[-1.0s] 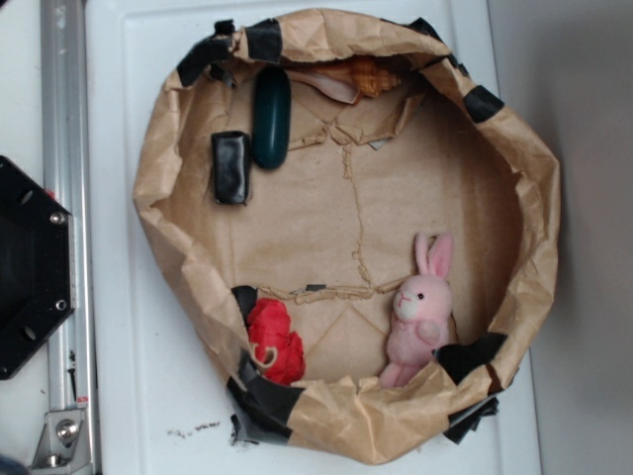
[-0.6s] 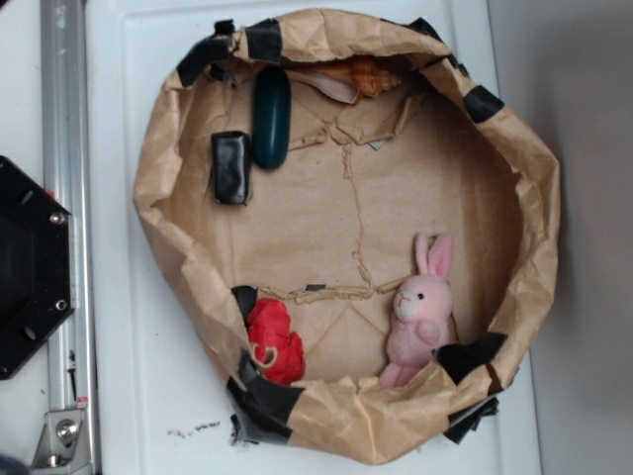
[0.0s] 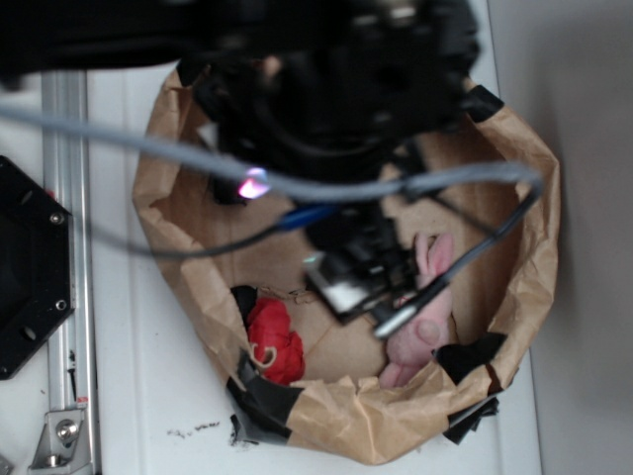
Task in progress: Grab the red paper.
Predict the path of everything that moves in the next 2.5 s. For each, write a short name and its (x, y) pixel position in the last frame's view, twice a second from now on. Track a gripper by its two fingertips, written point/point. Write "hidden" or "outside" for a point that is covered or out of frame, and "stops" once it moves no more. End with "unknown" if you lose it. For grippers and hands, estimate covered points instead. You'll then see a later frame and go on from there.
crumpled red paper: (274, 342) (274, 342) (274, 342) hidden (277, 297) (292, 208)
black robot gripper: (334, 295)/(229, 163) (305, 334)/(210, 229) (302, 374)/(232, 292) (289, 364)/(259, 320) (286, 328)/(266, 278) (305, 236)/(282, 187)

